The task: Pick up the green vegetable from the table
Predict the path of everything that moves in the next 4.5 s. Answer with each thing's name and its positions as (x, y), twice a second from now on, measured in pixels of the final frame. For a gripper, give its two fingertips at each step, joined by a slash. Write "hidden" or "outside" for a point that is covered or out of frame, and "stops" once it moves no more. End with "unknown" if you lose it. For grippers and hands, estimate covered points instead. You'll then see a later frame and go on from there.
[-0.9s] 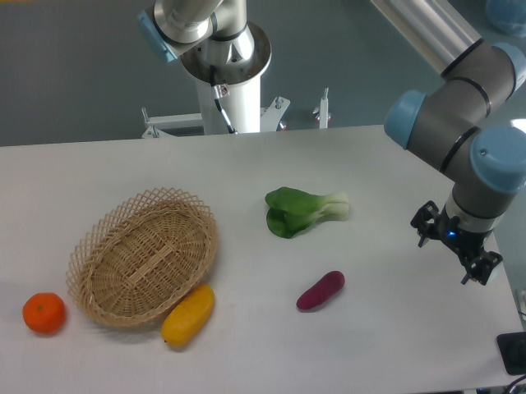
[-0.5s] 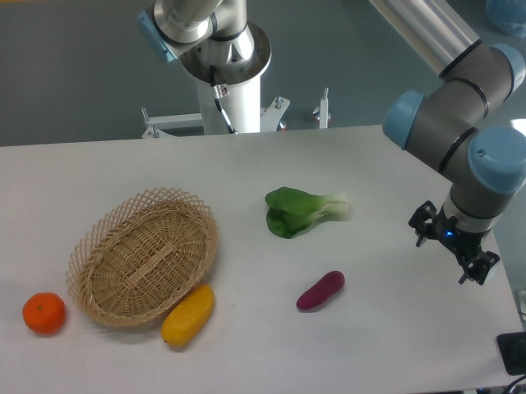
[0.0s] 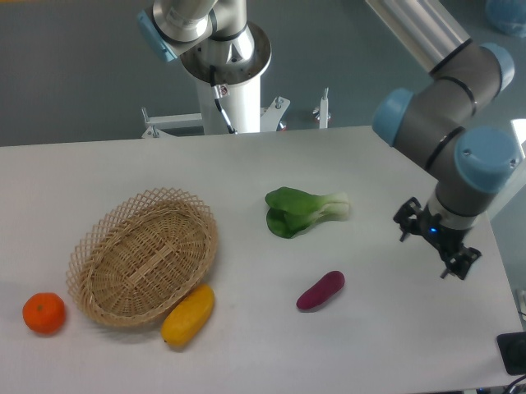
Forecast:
green bok choy: (305, 212) (305, 212) (305, 212) (305, 212) (305, 212) (305, 212) (307, 222) (321, 227) (343, 241) (371, 263)
gripper: (447, 275)/(409, 241) (405, 252)/(372, 219) (351, 227)/(327, 192) (333, 227)/(313, 193) (337, 219)/(317, 186) (334, 220)/(318, 193) (333, 216)/(323, 200) (350, 220)/(340, 206) (370, 222)/(359, 207) (403, 244)/(389, 231)

